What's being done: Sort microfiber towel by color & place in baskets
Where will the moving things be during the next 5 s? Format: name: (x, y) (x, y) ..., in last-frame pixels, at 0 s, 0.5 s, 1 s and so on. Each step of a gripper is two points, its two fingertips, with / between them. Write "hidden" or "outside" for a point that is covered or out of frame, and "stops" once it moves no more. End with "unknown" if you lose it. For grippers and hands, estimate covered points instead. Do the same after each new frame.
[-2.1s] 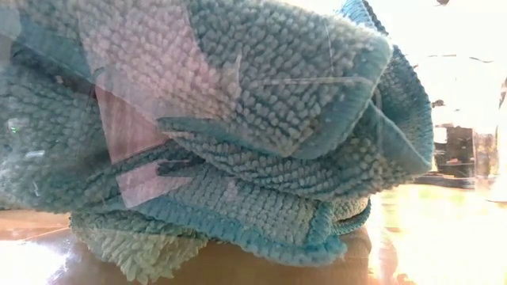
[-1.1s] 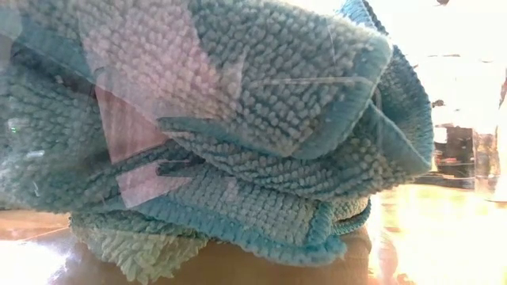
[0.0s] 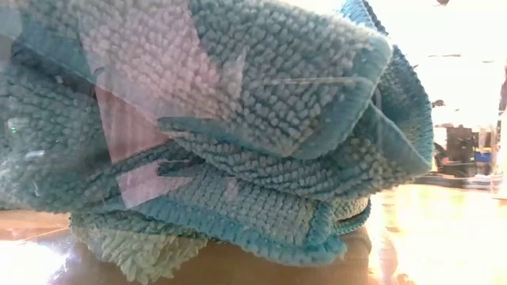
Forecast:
robot gripper: outside outside outside (409, 22)/(422, 37) (386, 46)/(405, 57) (378, 53)/(398, 63) (376, 55)/(396, 65) (376, 53)/(396, 63) (376, 54)/(396, 63) (381, 71)/(406, 80) (388, 92)/(420, 100)

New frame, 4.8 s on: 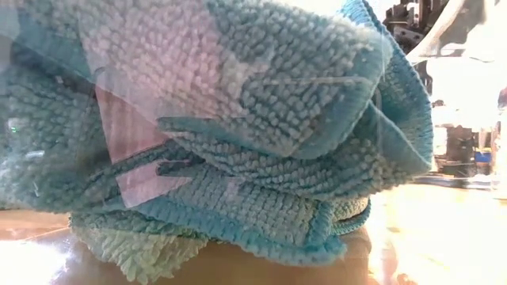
clear plastic basket: (230, 135) (230, 135) (230, 135) (230, 135) (231, 137) (232, 140) (238, 141) stops
blue microfiber towel: (212, 123) (212, 123) (212, 123) (212, 123) (212, 125) (214, 128) (222, 131) stops
robot gripper: (388, 91)/(420, 99) (388, 93)/(420, 101) (388, 96)/(420, 104) (390, 99)/(421, 107) (392, 101)/(424, 109) (394, 98)/(426, 106) (404, 79)/(436, 87) (416, 37)/(440, 44) outside outside outside

